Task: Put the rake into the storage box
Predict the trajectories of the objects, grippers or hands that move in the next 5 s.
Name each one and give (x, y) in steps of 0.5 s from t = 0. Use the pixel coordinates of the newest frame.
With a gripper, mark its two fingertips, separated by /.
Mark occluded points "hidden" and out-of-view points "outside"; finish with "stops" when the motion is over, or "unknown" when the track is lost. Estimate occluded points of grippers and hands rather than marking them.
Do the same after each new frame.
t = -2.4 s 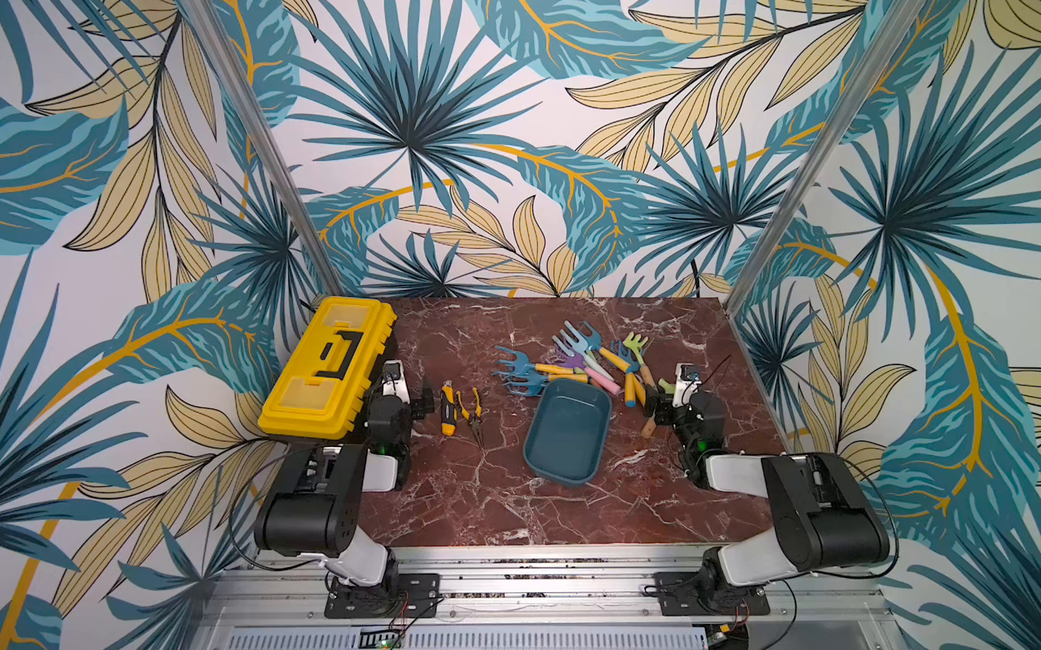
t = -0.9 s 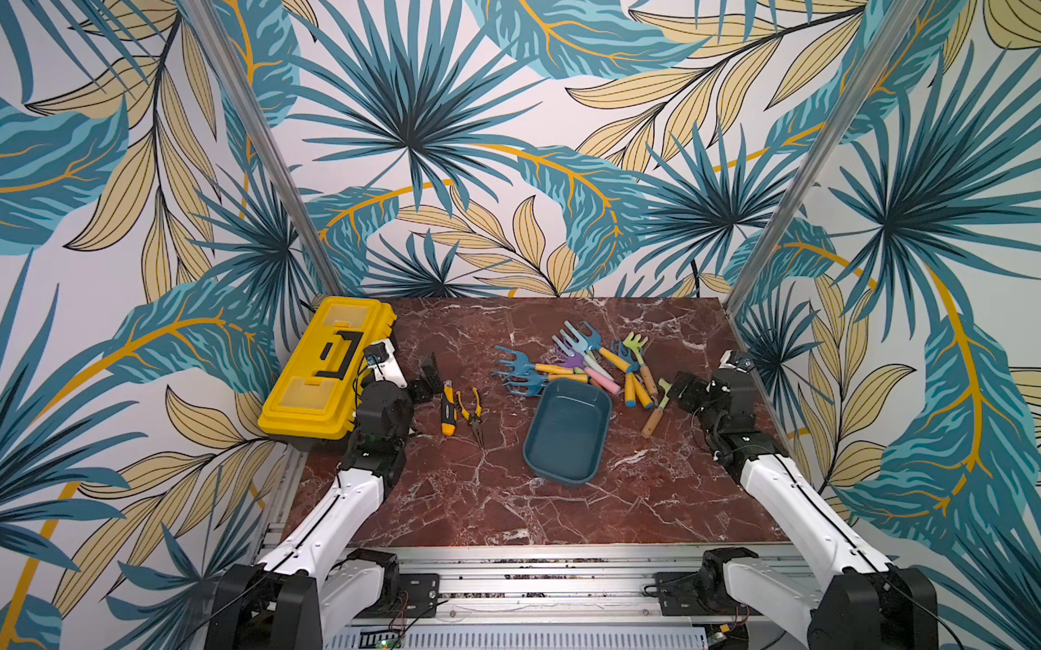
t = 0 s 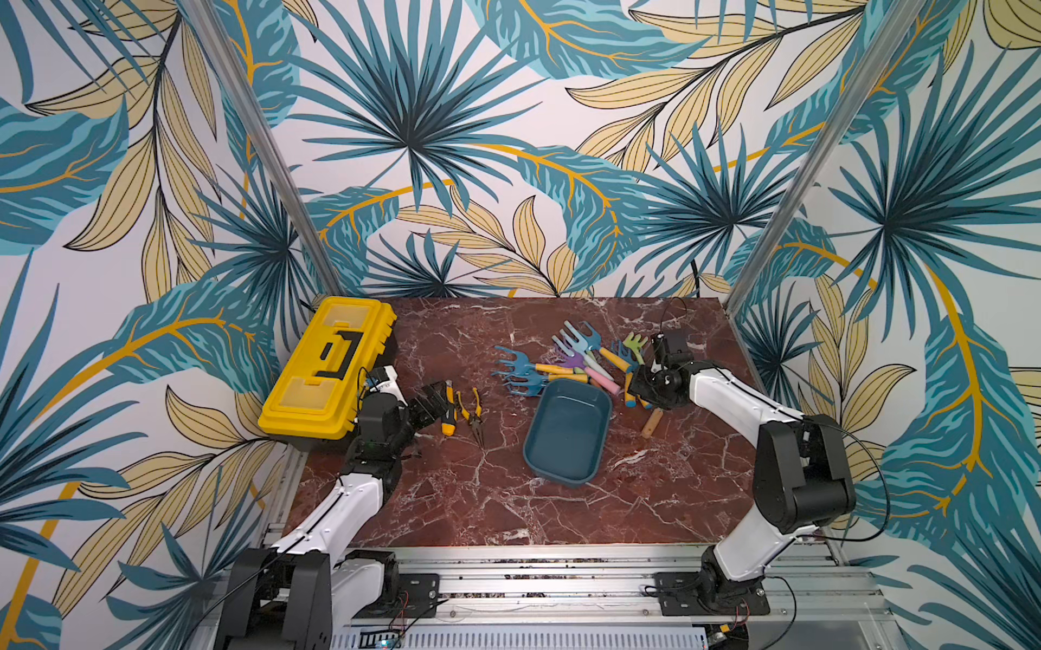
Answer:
blue rake with yellow handle: (629, 377) (629, 377) (632, 374) (623, 370) (589, 392) (574, 422) (569, 429) stops
robot's left gripper: (413, 399)/(443, 383) (412, 396)/(442, 380) (412, 396)/(442, 379) (413, 397)/(442, 380) (415, 399)/(444, 382) (416, 399)/(445, 382) (415, 396)/(444, 380) (416, 396)/(444, 380) (419, 397)/(447, 381) (473, 391)/(505, 386) (486, 402)/(518, 402)
robot's right gripper: (629, 387)/(650, 396) (619, 392)/(637, 400) (624, 393)/(634, 398) (618, 392)/(629, 395) (581, 424)/(592, 427) (567, 465)/(579, 467) (558, 461)/(571, 463) (546, 460)/(564, 463) (548, 448)/(576, 452) (628, 424)/(658, 438) (657, 427)/(681, 441)

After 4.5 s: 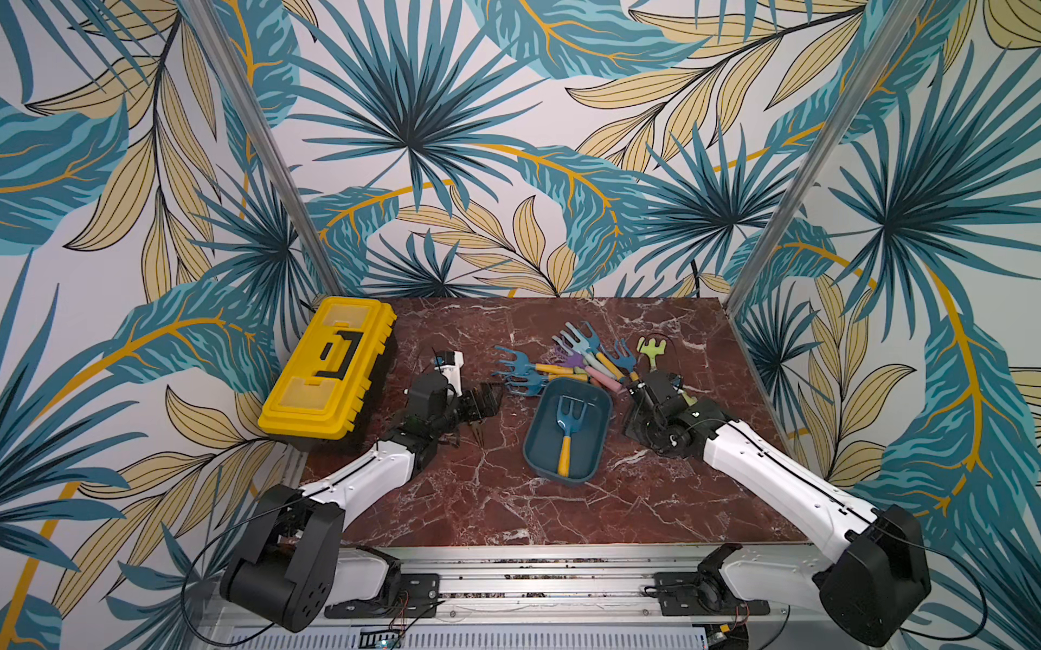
green rake with wooden handle: (673, 405) (668, 408) hidden hidden hidden hidden (616, 422) (591, 435) (577, 440) stops
robot's left gripper: (473, 391)/(505, 386) (486, 402)/(518, 402) (483, 401)/(516, 401) (481, 401)/(515, 400) (479, 396)/(513, 395) (475, 391)/(510, 390) (474, 390)/(509, 389) (472, 386)/(508, 386) (470, 383)/(506, 383) (473, 384)/(508, 384) (500, 408)/(530, 404)
robot's right gripper: (628, 424)/(658, 438) (657, 427)/(681, 441) (644, 426)/(663, 437) (652, 432)/(665, 441) (662, 442)/(671, 449) (648, 439)/(658, 446) (592, 447)/(602, 451) (567, 459)/(577, 463) (563, 458)/(582, 465) (580, 426)/(610, 437) (594, 403)/(625, 415)

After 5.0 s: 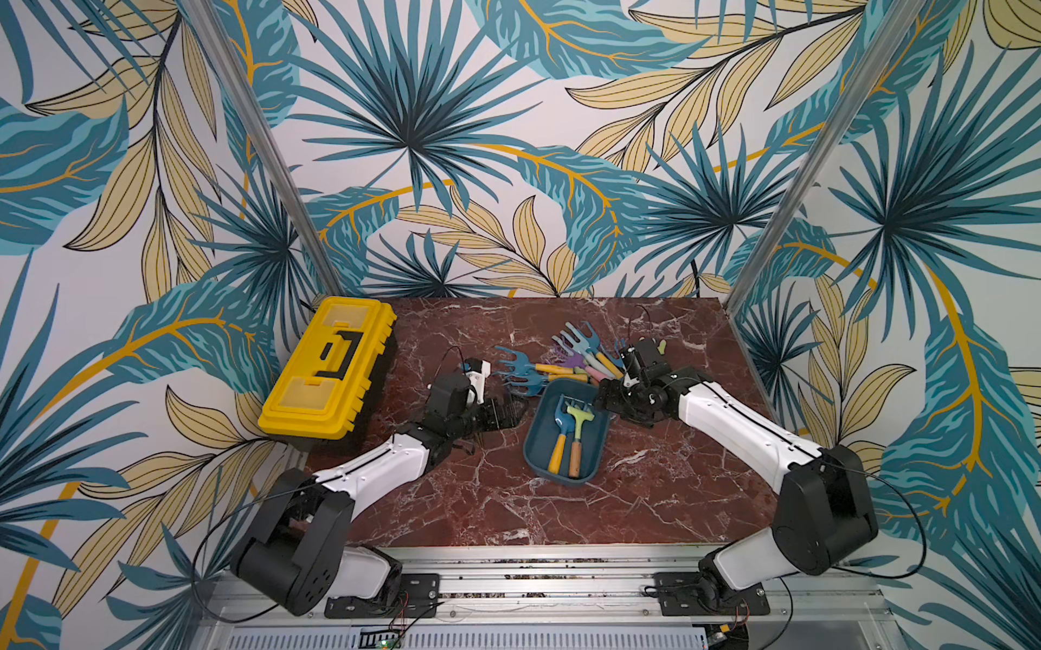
teal storage box: (568, 431) (571, 434) (553, 450) (546, 452) stops
blue rake with yellow handle: (563, 435) (566, 437) (543, 457) stops
green rake with wooden handle: (577, 440) (579, 442) (558, 457) stops
blue rake with yellow handle: (633, 375) (633, 375) (633, 375) (633, 375) (633, 375) (633, 375) (635, 374) (641, 369) (623, 393) (577, 432) (553, 453)
robot's left gripper: (500, 408)/(530, 404) (538, 440)/(564, 432) (514, 466)/(544, 457) (476, 451)/(514, 442) (475, 390)/(513, 386) (467, 388)/(503, 382) (470, 384)/(506, 380) (469, 389)/(504, 384) (461, 387)/(498, 382) stops
robot's right gripper: (594, 403)/(625, 415) (578, 423)/(605, 431) (554, 444)/(579, 448) (587, 421)/(618, 427) (619, 375)/(647, 380) (628, 373)/(647, 374) (628, 383)/(642, 383) (635, 377)/(644, 377) (618, 389)/(627, 391) (568, 436)/(577, 438) (544, 455)/(554, 456)

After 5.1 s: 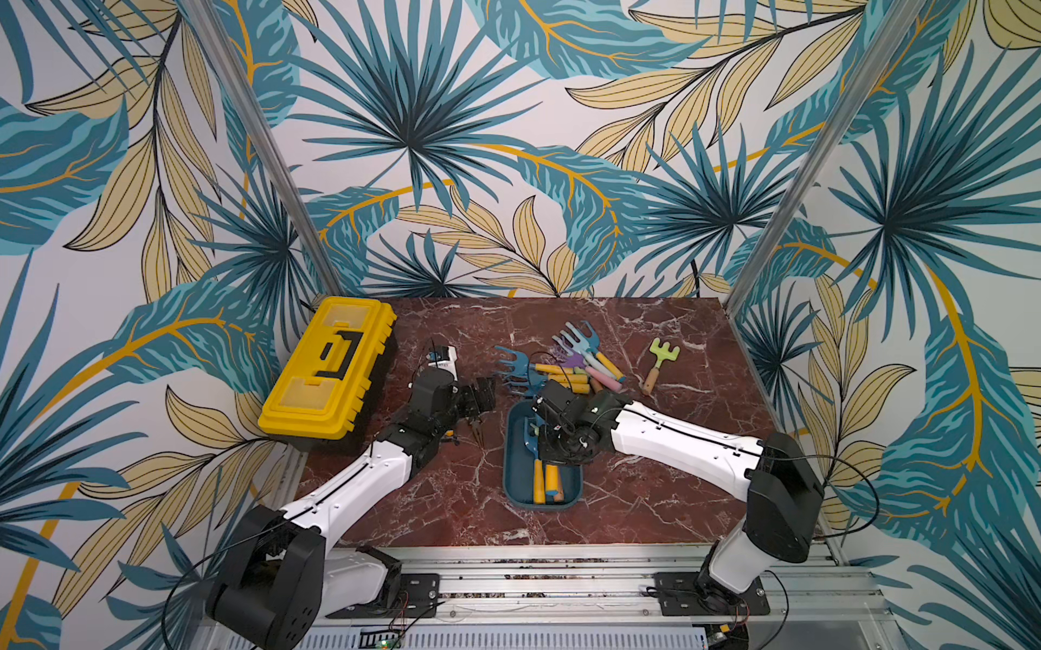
blue claw rake with yellow handle: (535, 364) (535, 364) (535, 364) (535, 364) (535, 364) (537, 364) (544, 364) (553, 364) stops
robot's left gripper: (456, 385)/(493, 380) (456, 385)/(493, 380) (462, 387)/(498, 381) (480, 370)/(515, 361) (489, 396)/(518, 378) (509, 408)/(532, 385) (522, 374)/(544, 351) (512, 356)/(536, 336) (472, 367)/(505, 354) (454, 391)/(490, 384) (455, 387)/(491, 380)
robot's right gripper: (545, 456)/(555, 458) (544, 463)/(561, 464) (561, 423)/(590, 427) (610, 377)/(650, 389) (567, 360)/(594, 365) (550, 367)/(573, 373) (550, 387)/(573, 393) (559, 367)/(581, 371) (561, 365)/(580, 362) (556, 376)/(575, 369) (556, 370)/(570, 364)

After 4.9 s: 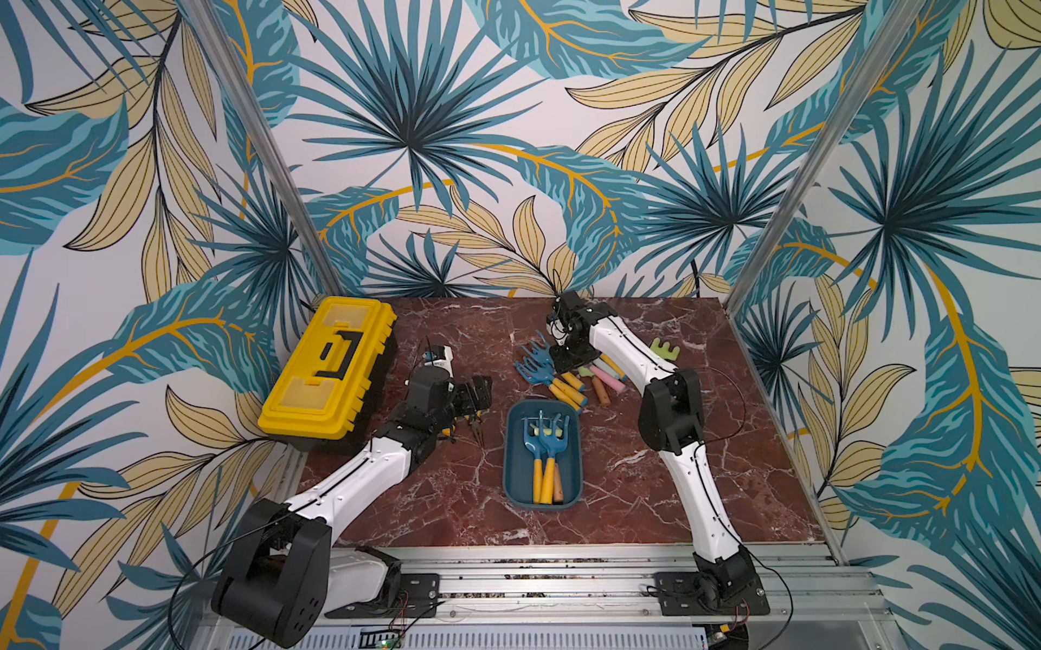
blue claw rake with yellow handle: (556, 367) (556, 367) (557, 367) (557, 367) (558, 367) (560, 369) (558, 349) (553, 387) (549, 424) (544, 454) (538, 459)
robot's right gripper: (556, 370)/(571, 364) (556, 367)/(570, 361) (554, 364)/(570, 358) (553, 361)/(569, 356) (555, 377)/(570, 372) (558, 376)/(567, 373) (557, 357)/(565, 354) (557, 376)/(566, 374) (548, 453)/(558, 452) (542, 464)/(552, 465) (530, 472)/(541, 473)

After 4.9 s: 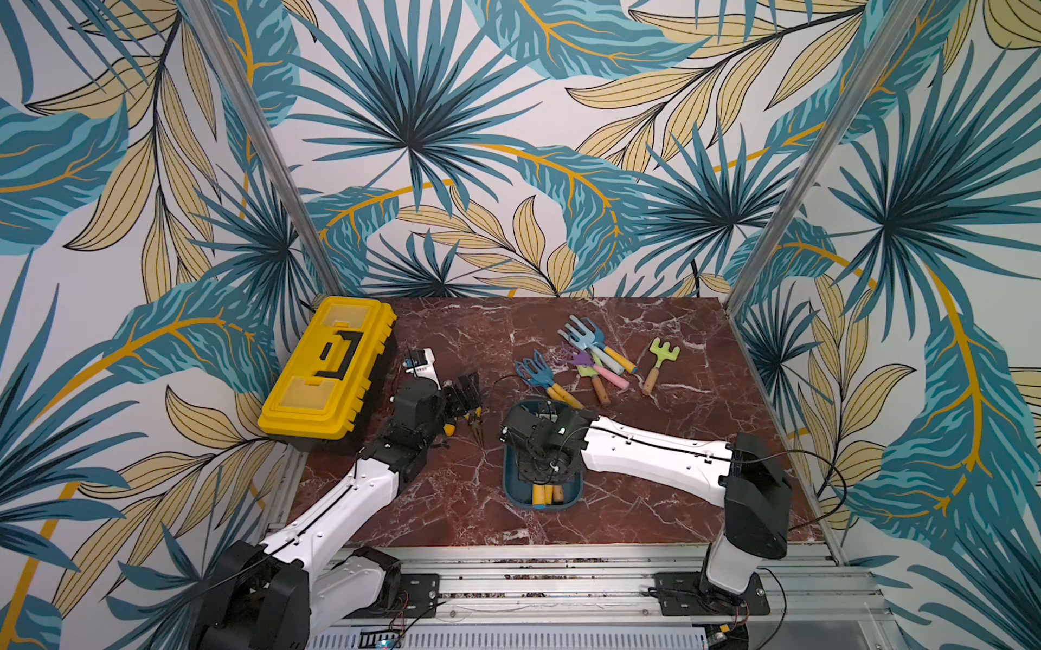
robot's left gripper: (440, 384)/(477, 374) (440, 385)/(477, 375) (440, 385)/(477, 375) (443, 387)/(479, 377) (443, 387)/(479, 377) (443, 387)/(479, 377) (443, 387)/(479, 377) (447, 388)/(483, 380) (477, 381)/(512, 374) (534, 373)/(570, 364) (562, 391)/(590, 379)
robot's right gripper: (532, 472)/(543, 472) (529, 475)/(539, 475) (523, 471)/(542, 471) (519, 478)/(537, 478) (525, 479)/(536, 479) (529, 466)/(539, 466) (527, 463)/(538, 463) (525, 449)/(546, 450) (588, 412)/(631, 420) (628, 411)/(672, 422) (649, 406)/(695, 420)

